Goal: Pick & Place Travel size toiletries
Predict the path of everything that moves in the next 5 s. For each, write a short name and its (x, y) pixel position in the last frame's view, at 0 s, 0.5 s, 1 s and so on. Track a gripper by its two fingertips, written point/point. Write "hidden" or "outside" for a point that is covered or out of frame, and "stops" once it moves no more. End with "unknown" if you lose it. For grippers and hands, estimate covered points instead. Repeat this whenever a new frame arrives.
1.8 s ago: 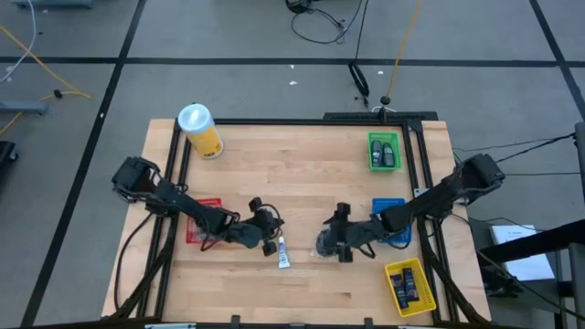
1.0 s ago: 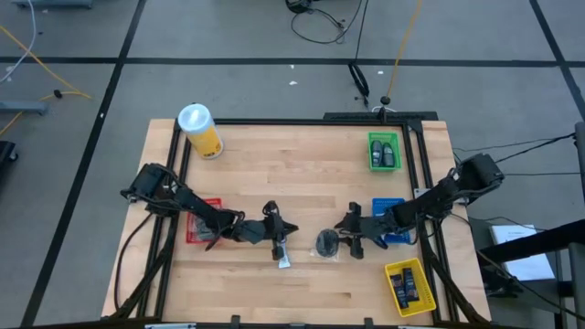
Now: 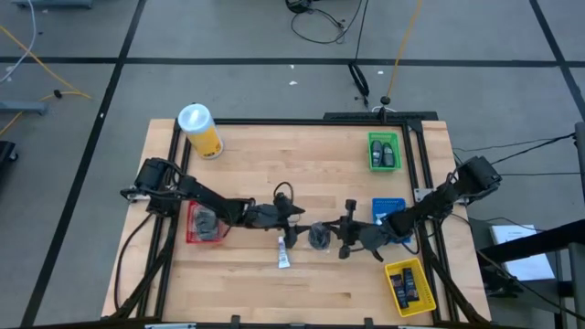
dark round item in clear wrapper: (319, 237) (318, 237) (318, 236) (318, 233) (317, 231) (309, 231) (287, 235) (266, 239) (214, 221) (202, 215) (203, 218)
robot's left gripper: (306, 212)/(311, 227) (305, 215)/(310, 230) (306, 215)/(310, 228) (306, 212)/(312, 225) (310, 218)/(314, 231) (317, 224)/(318, 236) (314, 226)/(315, 229) (283, 232)/(283, 234) (211, 219)/(212, 219) (199, 210)/(200, 210) (200, 213)/(204, 214)

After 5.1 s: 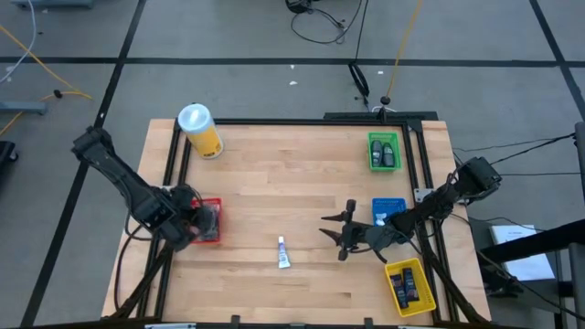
robot's left gripper: (199, 213)/(204, 215) (191, 210)/(205, 214) (203, 219)/(210, 221) (208, 222)/(210, 223) (244, 221)/(244, 221) (269, 228)/(269, 229) (275, 224)/(275, 225) (275, 251)/(275, 252) (280, 252)/(280, 253) (281, 250)/(281, 251) (275, 251)/(275, 252)
robot's right gripper: (319, 228)/(321, 219) (319, 228)/(321, 219) (320, 228)/(321, 219) (319, 229)/(320, 220) (316, 253)/(314, 241) (286, 247)/(289, 230) (285, 238)/(292, 225) (285, 257)/(286, 241) (288, 260)/(290, 242) (288, 258)/(285, 241) (288, 249)/(286, 232)

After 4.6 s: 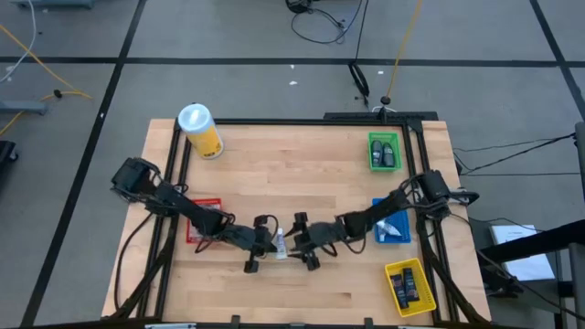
robot's left gripper: (278, 251)/(277, 252) (278, 252)/(278, 253) (291, 247)/(290, 248) (275, 235)/(275, 237) (279, 237)/(279, 238) (287, 241)/(287, 242) (275, 230)/(275, 231) stops
robot's right gripper: (287, 255)/(283, 238) (289, 252)/(288, 235) (300, 252)/(302, 237) (292, 247)/(294, 232) (293, 250)/(291, 236) (294, 262)/(290, 244) (287, 256)/(285, 240) stops

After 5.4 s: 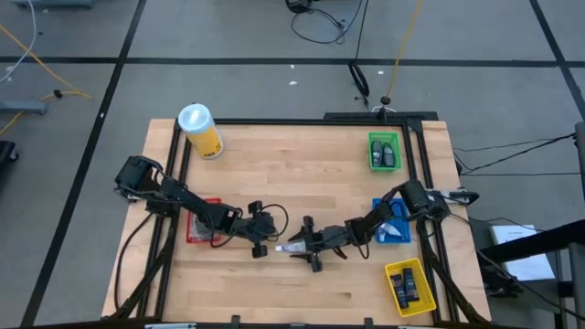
small white toothpaste tube: (292, 247) (292, 247) (292, 247) (293, 246) (298, 243) (324, 236) (356, 228) (388, 220) stops
robot's right gripper: (289, 254)/(287, 240) (289, 252)/(288, 240) (289, 251)/(288, 242) (288, 250)/(288, 242) (291, 249)/(290, 240) (337, 231)/(339, 222) (390, 223)/(396, 218) (387, 216)/(393, 212) (384, 219)/(390, 215) (380, 223)/(391, 214) (368, 229)/(370, 217)

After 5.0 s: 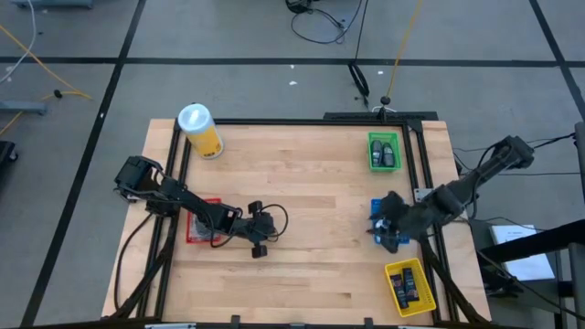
robot's left gripper: (275, 230)/(275, 231) (276, 230)/(276, 231) (278, 229)/(278, 230) (287, 224)/(288, 225) (252, 192)/(252, 194) (232, 190)/(232, 191) (229, 194)/(229, 194) (231, 183)/(231, 184) stops
robot's right gripper: (368, 229)/(370, 217) (356, 228)/(353, 222) (366, 219)/(364, 215) (370, 219)/(369, 215) stops

